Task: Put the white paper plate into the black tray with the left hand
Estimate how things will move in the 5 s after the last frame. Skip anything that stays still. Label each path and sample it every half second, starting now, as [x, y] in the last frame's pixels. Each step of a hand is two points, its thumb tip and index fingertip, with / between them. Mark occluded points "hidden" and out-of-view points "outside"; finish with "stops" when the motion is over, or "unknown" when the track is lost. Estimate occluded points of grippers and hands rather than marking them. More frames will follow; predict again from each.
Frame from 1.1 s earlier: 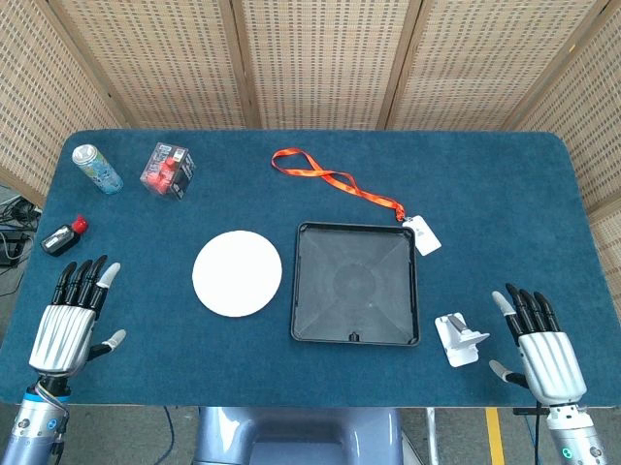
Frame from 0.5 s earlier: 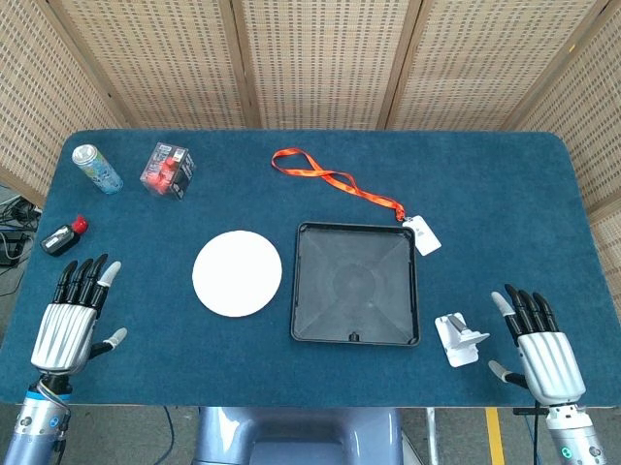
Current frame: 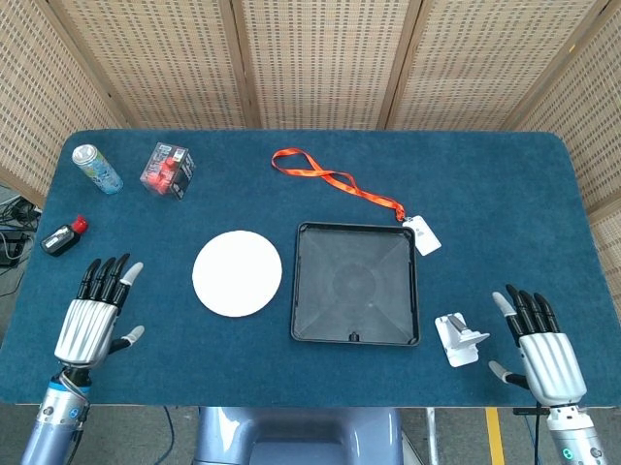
white paper plate: [237, 273] [237, 273] [237, 273] [237, 273] [237, 273] [238, 272] [238, 271] [239, 266] [255, 254] [300, 248] [342, 260]
left robot hand: [142, 327]/[141, 264] [177, 320]/[187, 273] [206, 317]/[223, 281] [212, 319]/[228, 287] [219, 314]/[233, 286] [223, 311]/[235, 287] [226, 303]/[232, 288] [226, 293]/[229, 281] [239, 277]/[242, 265] [282, 267]/[287, 254] [324, 278]/[331, 265]
right robot hand: [491, 363]/[494, 294] [489, 363]/[492, 294] [489, 363]/[493, 294] [491, 362]/[496, 293] [492, 361]/[498, 291] [492, 360]/[499, 290] [491, 359]/[499, 290] [491, 359]/[499, 289] [496, 356]/[506, 287] [506, 352]/[520, 284] [515, 349]/[531, 282]

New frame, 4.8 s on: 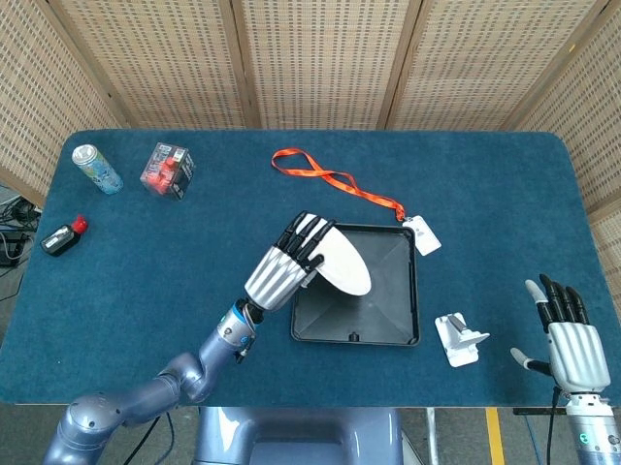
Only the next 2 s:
white paper plate: [334, 255] [354, 267] [365, 275] stops
left robot hand: [316, 272]/[322, 260] [336, 287]/[345, 274] [337, 298]/[358, 274] [286, 301]/[318, 254] [235, 299]/[259, 244]

